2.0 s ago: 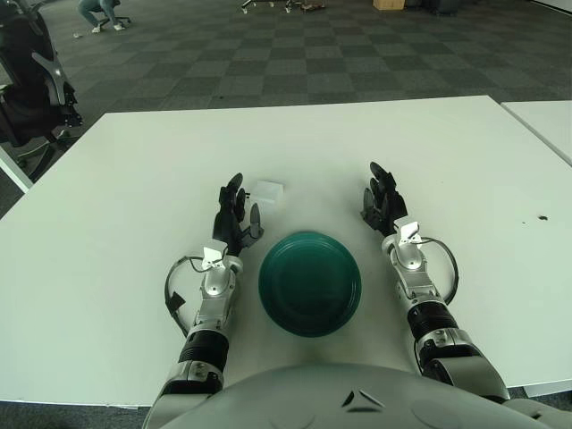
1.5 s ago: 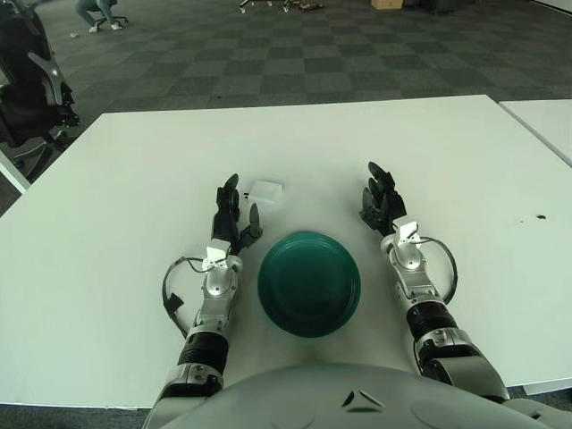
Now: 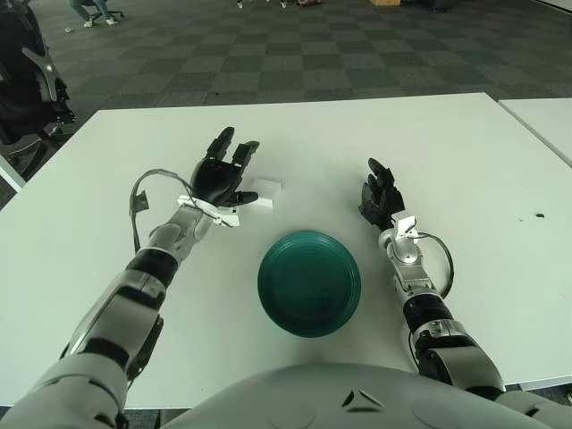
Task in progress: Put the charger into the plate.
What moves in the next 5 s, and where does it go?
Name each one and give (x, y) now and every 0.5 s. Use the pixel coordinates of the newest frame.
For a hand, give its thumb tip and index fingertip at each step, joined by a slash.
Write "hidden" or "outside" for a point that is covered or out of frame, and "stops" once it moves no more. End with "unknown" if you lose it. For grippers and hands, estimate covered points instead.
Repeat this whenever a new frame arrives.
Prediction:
left robot hand: (256, 196)/(257, 143) (255, 204)/(263, 158) (258, 207)/(269, 166) (265, 209)/(273, 170) (275, 212)/(282, 174) (284, 211)/(289, 176) (279, 200)/(291, 173) (276, 196)/(289, 174) (276, 195)/(288, 175) (276, 195)/(288, 176) (275, 190)/(289, 173)
right robot hand: (366, 183)/(370, 159) (366, 183)/(370, 158) (366, 181)/(368, 158) (366, 181)/(368, 158) (366, 175)/(368, 158) (368, 176)/(370, 160) (367, 176)/(370, 160) (370, 176)/(373, 161) (373, 174)/(376, 160) stops

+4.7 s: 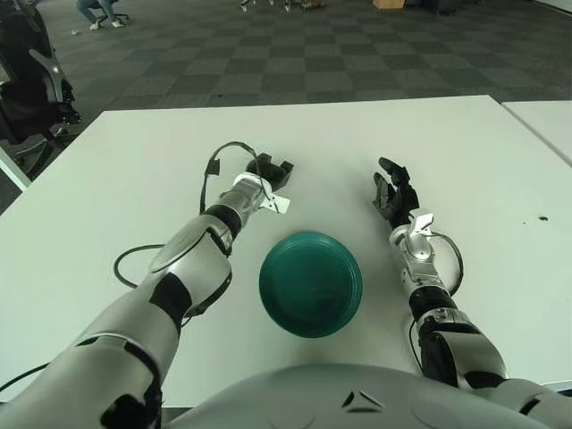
white charger: hidden hidden hidden (283, 156) (289, 183) (296, 209) (299, 222) (300, 235) (303, 249) (313, 255) (318, 245)
left robot hand: (276, 195)/(288, 176) (275, 186)/(290, 170) (274, 178)/(292, 165) (273, 176)/(295, 166) (278, 200)/(301, 195) (282, 225)/(306, 225) (282, 237)/(307, 239) (282, 248)/(307, 251) (283, 259)/(310, 263) (294, 268)/(336, 254) (296, 278)/(360, 236)

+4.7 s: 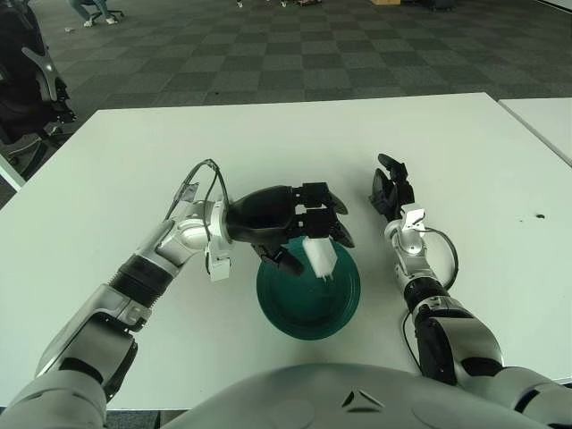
white charger: (319, 256) (317, 238) (313, 249) (313, 261) stops
green plate: (308, 286) (315, 274) stops
left robot hand: (300, 272)/(352, 246) (293, 283)/(366, 230) (294, 256)/(352, 178) (299, 209)/(315, 126) (284, 197)/(282, 130) (263, 193)/(250, 148) (246, 190)/(225, 161) (242, 187)/(224, 155) (242, 186)/(224, 149) (237, 189)/(215, 145) (240, 198)/(218, 152)
right robot hand: (377, 169)/(379, 155) (362, 170)/(364, 164) (351, 179)/(352, 173) (348, 175)/(347, 167) (354, 171)/(353, 161) (361, 169)/(361, 157) (368, 167)/(368, 153) (368, 167)/(369, 152) (366, 168)/(366, 153) (360, 166)/(362, 151) (366, 166)/(367, 151)

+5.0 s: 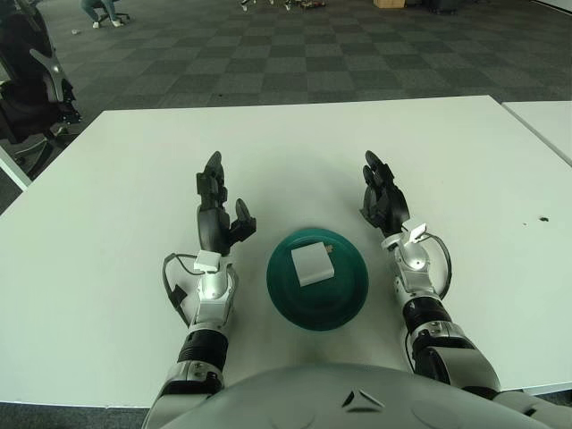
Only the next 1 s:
left robot hand: (240, 198)/(218, 152) (242, 198)/(227, 158) (245, 197)/(236, 165)

